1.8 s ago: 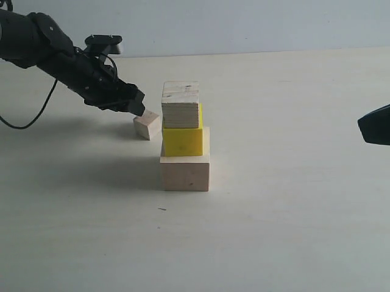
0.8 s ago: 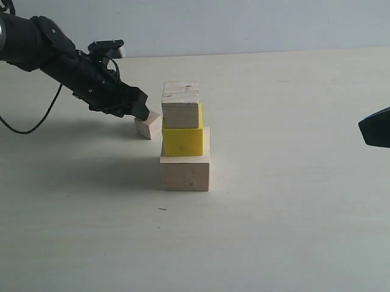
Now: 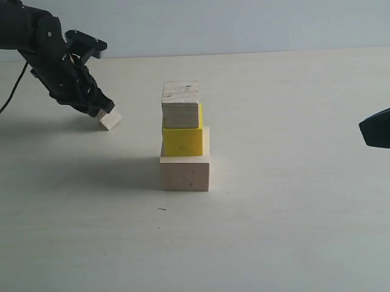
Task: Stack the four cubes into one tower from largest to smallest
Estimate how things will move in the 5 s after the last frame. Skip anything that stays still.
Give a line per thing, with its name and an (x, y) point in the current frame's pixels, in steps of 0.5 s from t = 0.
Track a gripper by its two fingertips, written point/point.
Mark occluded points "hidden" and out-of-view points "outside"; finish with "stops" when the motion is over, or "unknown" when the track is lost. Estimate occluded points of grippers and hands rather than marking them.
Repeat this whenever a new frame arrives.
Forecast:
small wooden cube: (108, 118) (109, 117) (110, 116) (110, 116) (110, 116) (110, 116) (110, 116) (110, 116) (110, 115) (109, 114) (110, 109)
robot's left gripper: (82, 105)/(99, 114) (99, 88)/(126, 101) (102, 91)/(127, 105) (99, 103)/(122, 119) (102, 102)/(122, 117) (108, 111)/(127, 123) (108, 108)/(127, 120) (102, 101)/(121, 115) (105, 103)/(124, 117) (106, 108)/(126, 122) (108, 111)/(128, 125)
robot's right gripper: (360, 135)/(361, 134) (360, 134)/(361, 134) (361, 135)/(361, 135) (361, 135)/(361, 135) (361, 135)/(361, 135) (361, 137)/(362, 137) (363, 141)/(364, 141) (366, 146)/(366, 146) (366, 157)/(366, 156) stops

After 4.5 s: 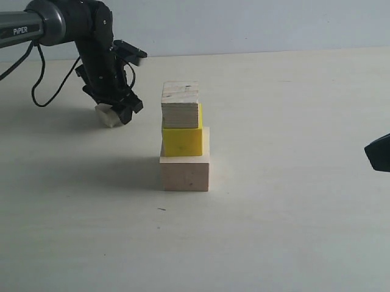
small wooden cube: (109, 114) (110, 109) (110, 103) (109, 81) (108, 46) (128, 23) (162, 24) (174, 36) (175, 43) (179, 51) (182, 59)
robot's left gripper: (106, 108)/(126, 122) (108, 111)/(128, 125) (109, 110)/(125, 121) (108, 83)/(125, 92) (108, 30)/(117, 31) (148, 21)/(152, 31) (189, 17)/(193, 34) (190, 23)/(195, 39) (191, 28)/(196, 46) (195, 49)/(200, 64) (207, 55)/(212, 71)
robot's right gripper: (366, 158)/(367, 158) (366, 159)/(366, 158) (366, 159)/(366, 158) (366, 159)/(366, 158) (362, 151)/(363, 151) (356, 143)/(356, 143) (356, 147)/(356, 147) (355, 148)/(356, 148) (355, 148)/(355, 147) (354, 146)/(355, 146) (352, 142)/(352, 142)

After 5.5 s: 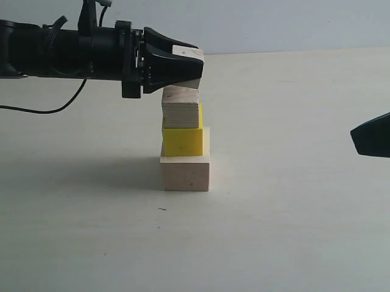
small wooden cube: (186, 67) (187, 73) (185, 77) (182, 81) stops
robot's left gripper: (203, 54)/(207, 70) (203, 62)/(208, 78) (202, 61)/(209, 83) (202, 53)/(209, 76) (188, 19)/(190, 28) (152, 19)/(152, 19) (151, 39)/(151, 39) stops
robot's right gripper: (351, 142)/(352, 142) (351, 142)/(352, 142) (351, 143)/(351, 143) (351, 143)/(351, 143) (314, 97)/(314, 97) (264, 59)/(264, 59) (241, 71)/(242, 71) (210, 86)/(210, 86) (204, 89)/(204, 89) (199, 91)/(199, 91) (198, 92)/(198, 92)

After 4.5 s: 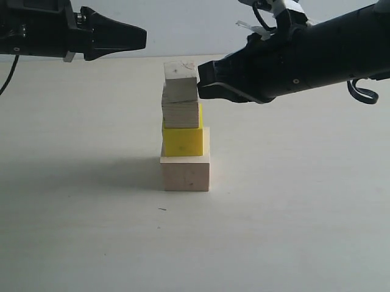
robot's left gripper: (150, 39)/(151, 39) (150, 39)/(151, 39) (149, 40)/(149, 40) (149, 40)/(149, 40) (149, 40)/(149, 40) (136, 28)/(136, 28) outside outside outside stops
robot's right gripper: (199, 91)/(199, 91) (198, 92)/(198, 92) (198, 92)/(198, 92) (197, 94)/(197, 94) (200, 94)/(200, 94) (282, 27)/(282, 27) outside outside stops

